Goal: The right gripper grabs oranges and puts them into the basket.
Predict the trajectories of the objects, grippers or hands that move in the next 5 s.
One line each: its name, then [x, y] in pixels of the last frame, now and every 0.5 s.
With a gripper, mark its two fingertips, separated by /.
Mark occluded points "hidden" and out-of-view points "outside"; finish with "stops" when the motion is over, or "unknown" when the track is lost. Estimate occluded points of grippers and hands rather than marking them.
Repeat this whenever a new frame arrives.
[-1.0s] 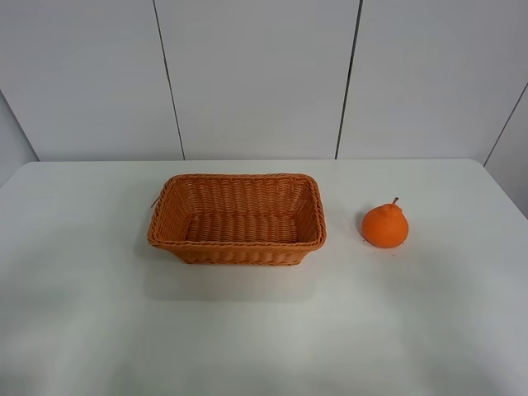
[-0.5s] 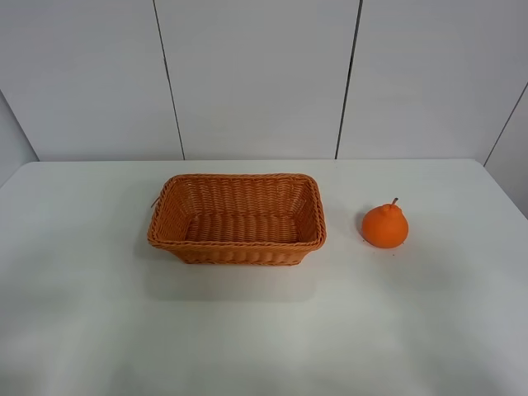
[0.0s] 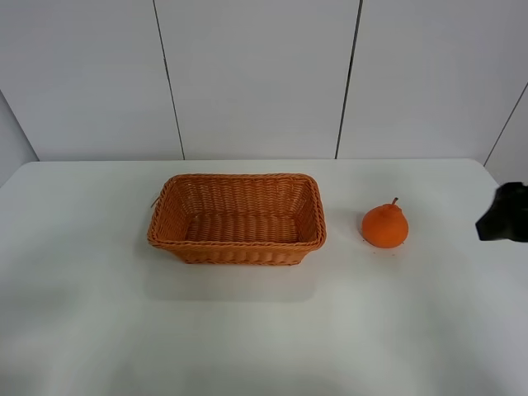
orange fruit with stem: [385, 226] [385, 226] [385, 226] [385, 226] [386, 226] [386, 215] [372, 158] [317, 144] [248, 187] [241, 214] [238, 215]
black right gripper: [482, 239]/[526, 241] [410, 197]/[469, 193] [385, 208]/[437, 202] [367, 223]/[414, 217] [365, 232]/[408, 224] [376, 217]/[404, 203] [361, 160]/[393, 144] [306, 147]/[337, 130] [235, 194]/[264, 176] [239, 205]/[274, 189] [273, 166]/[314, 153]

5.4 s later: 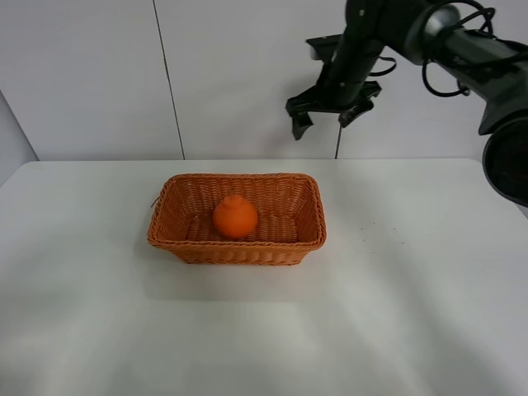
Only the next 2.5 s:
black right gripper: [297, 139]/[343, 126] [367, 135]/[417, 129] [417, 151]/[475, 148] outside outside outside

